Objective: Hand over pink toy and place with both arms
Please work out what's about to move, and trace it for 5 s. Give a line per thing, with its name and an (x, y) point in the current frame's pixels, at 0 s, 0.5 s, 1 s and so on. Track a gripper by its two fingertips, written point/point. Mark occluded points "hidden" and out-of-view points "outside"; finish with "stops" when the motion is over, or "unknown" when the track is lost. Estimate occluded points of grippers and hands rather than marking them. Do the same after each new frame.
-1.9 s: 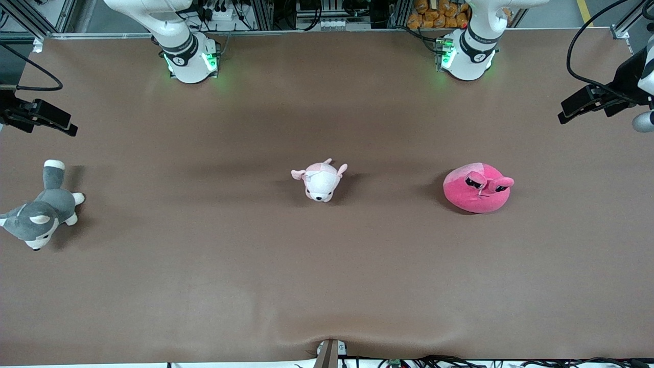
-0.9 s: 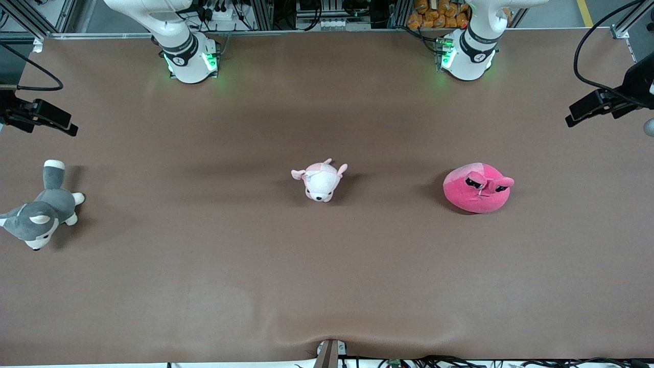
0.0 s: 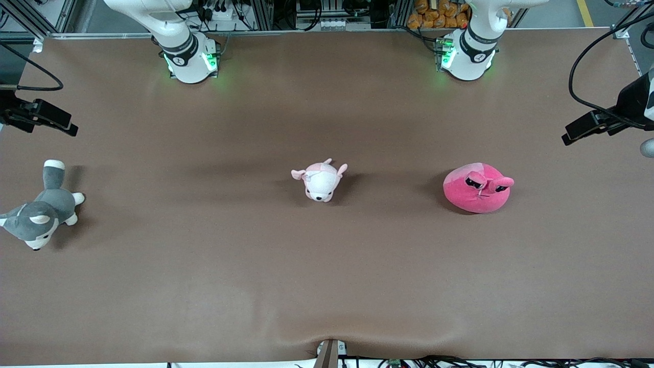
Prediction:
robot's left gripper: (569, 143)/(609, 132) (584, 144)/(624, 131) (594, 144)/(633, 130) (586, 146)/(623, 131) (583, 149)/(618, 132) (571, 158)/(602, 140) (560, 167)/(588, 146) (553, 171)/(574, 143) (540, 176)/(554, 146) (550, 178)/(566, 147) (560, 185)/(572, 152)
robot's right gripper: (34, 129)/(75, 132) (35, 129)/(75, 132) (39, 127)/(79, 130) (45, 111)/(84, 114) (48, 110)/(87, 113) (46, 135)/(85, 138) (26, 142)/(66, 148) (32, 146)/(72, 151) (33, 146)/(72, 151) (45, 140)/(84, 145) (51, 143)/(90, 147)

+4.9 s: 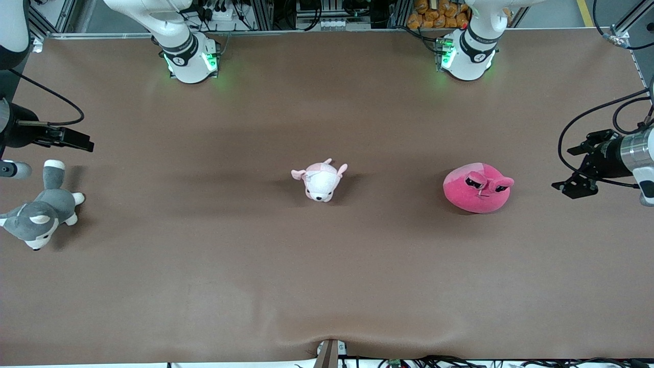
bright pink round plush toy: (477, 188) (477, 188) (477, 188) (477, 188) (477, 188) (477, 188) (478, 189) (484, 194) (481, 195) (455, 187) (428, 178)
robot's left gripper: (558, 184)/(572, 152) (552, 190)/(556, 155) (543, 200)/(541, 166) (531, 202)/(527, 169) (515, 201)/(512, 170) (504, 196)/(501, 170) (500, 192)/(499, 175) (500, 187)/(500, 183) (511, 188)/(510, 184) (490, 184)/(490, 179) (452, 170)/(452, 165)
robot's right gripper: (52, 143)/(91, 147) (51, 143)/(90, 148) (67, 150)/(105, 153) (93, 161)/(130, 166) (129, 163)/(162, 172) (167, 167)/(199, 171) (193, 185)/(217, 182) (222, 200)/(241, 191) (226, 209)/(241, 196) (238, 212)/(254, 196) (245, 208)/(261, 196)

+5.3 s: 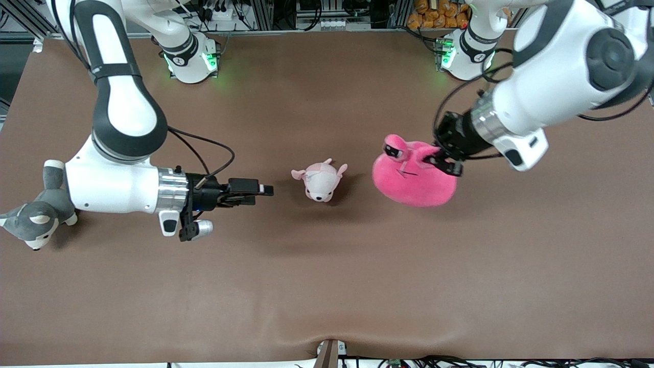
bright pink round plush toy: (414, 174) (372, 149) (347, 140) (337, 141) (330, 143) (328, 143) (335, 144) (336, 145) (331, 148) (287, 165) (228, 178)
robot's left gripper: (426, 157)/(426, 153) (384, 134)/(384, 130) (358, 125)/(358, 120) (345, 126)/(345, 121) (339, 129)/(339, 124) (337, 129)/(337, 124) (336, 129)/(336, 124) (337, 130)/(337, 125) (336, 129)/(336, 123) (352, 152)/(349, 118) (425, 190)/(425, 151)
robot's right gripper: (257, 200)/(274, 191) (286, 170)/(306, 179) (297, 155)/(317, 172) (293, 119)/(314, 133) (290, 110)/(312, 124) (299, 112)/(322, 125) (305, 119)/(317, 126) (310, 122)/(314, 124) (306, 126)/(309, 128) (269, 142)/(272, 144) (217, 158)/(220, 159)

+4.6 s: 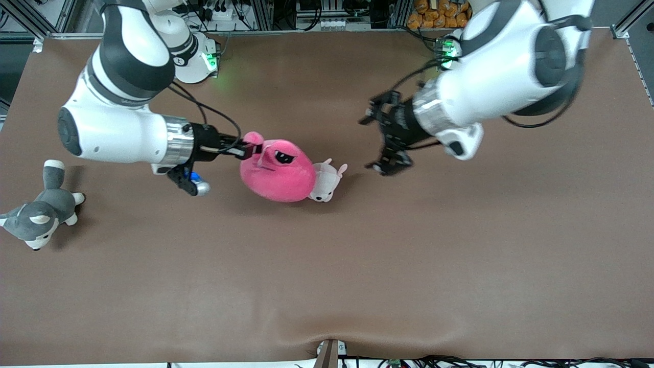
bright pink round plush toy: (277, 169) (220, 179) (192, 182) (179, 181) (167, 181) (165, 186) stops
robot's left gripper: (369, 163)/(363, 123) (429, 189)/(433, 152) (486, 179)/(510, 153) (513, 161)/(548, 147) (546, 124)/(587, 115) (540, 118)/(580, 110) (534, 117)/(574, 110) (535, 110)/(576, 103) (536, 109)/(577, 102) (537, 109)/(578, 102) (541, 111)/(583, 103)
robot's right gripper: (259, 146)/(262, 148) (207, 160)/(210, 161) (173, 165)/(175, 165) (160, 166)/(162, 166) (144, 167)/(146, 166) (129, 179)/(138, 178) (105, 200)/(129, 193) (90, 193)/(121, 184) (79, 164)/(116, 158) (45, 144)/(83, 142) (25, 127)/(69, 126)

